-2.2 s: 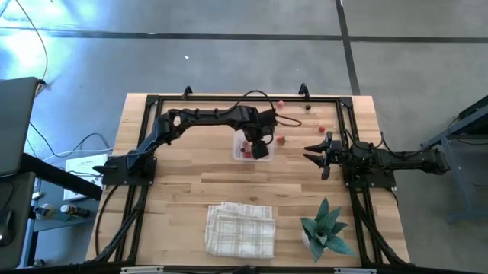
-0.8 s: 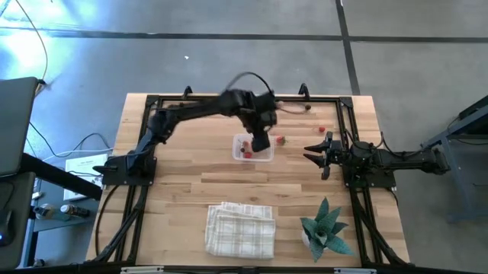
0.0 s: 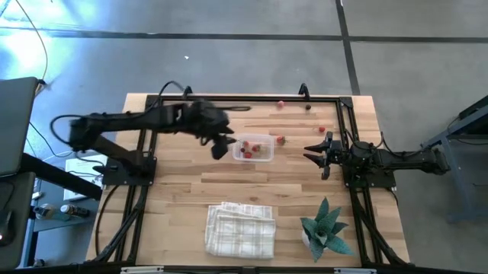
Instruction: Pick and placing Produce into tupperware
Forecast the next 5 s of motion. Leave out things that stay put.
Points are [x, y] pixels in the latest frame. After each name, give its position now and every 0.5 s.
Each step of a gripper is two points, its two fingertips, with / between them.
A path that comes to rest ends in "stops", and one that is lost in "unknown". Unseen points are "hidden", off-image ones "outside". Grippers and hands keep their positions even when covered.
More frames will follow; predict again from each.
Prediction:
robot's left gripper: [235, 132]/[237, 139] [212, 140]/[214, 147] [210, 144]/[210, 152] [206, 138]/[206, 145] stops

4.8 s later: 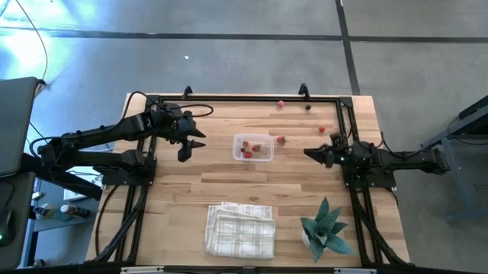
robot's right gripper: [304, 151]/[303, 150] [306, 147]/[305, 147] [321, 126]/[318, 126] [335, 105]/[335, 103] [308, 78]/[312, 77] [282, 81]/[287, 82] [273, 98]/[279, 98] [273, 95]/[279, 96] [270, 104]/[276, 105] [270, 106]/[276, 106] [270, 110]/[277, 110]

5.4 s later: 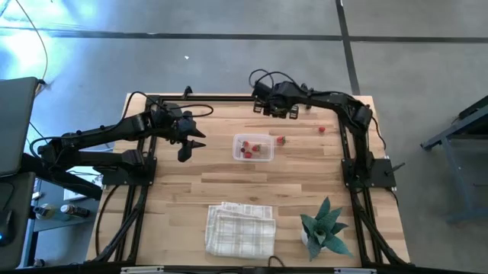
robot's right gripper: [270, 114]/[276, 115] [278, 107]/[283, 109] [276, 103]/[282, 106] [277, 100]/[285, 104] [275, 105]/[283, 108] [275, 105]/[283, 108] [275, 104]/[283, 107] [276, 105]/[281, 107] [275, 105]/[280, 107] [272, 103]/[277, 105] [265, 99]/[271, 98]

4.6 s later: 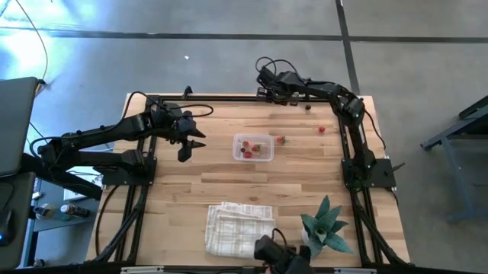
robot's right gripper: [271, 101]/[276, 102] [265, 103]/[271, 102] [257, 132]/[263, 130] [247, 146]/[252, 145] [248, 149]/[254, 148] [260, 150]/[265, 148] [262, 152]/[267, 149] [261, 155]/[265, 152] [260, 153]/[264, 150] stops

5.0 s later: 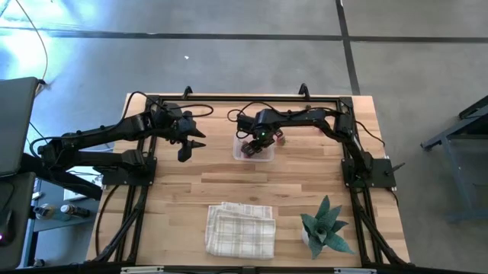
robot's right gripper: [257, 151]/[262, 148] [256, 151]/[262, 147] [256, 146]/[262, 142] [262, 143]/[269, 139] [257, 140]/[262, 133] [260, 132]/[266, 125] [260, 129]/[267, 123] [254, 128]/[261, 123] [244, 129]/[250, 124] [239, 140]/[245, 135] [241, 139]/[247, 134]

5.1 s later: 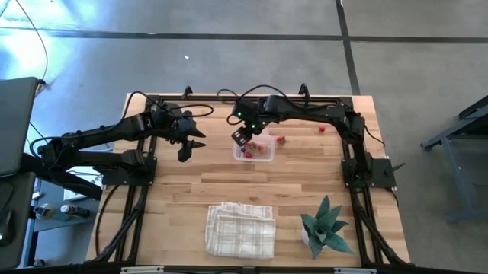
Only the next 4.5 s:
robot's right gripper: [243, 137]/[249, 132] [247, 130]/[253, 126] [257, 132]/[263, 129] [277, 106]/[284, 105] [281, 78]/[287, 79] [290, 69]/[295, 71] [302, 66]/[310, 67] [295, 90]/[303, 91] [299, 105]/[308, 105] [307, 118]/[315, 117]

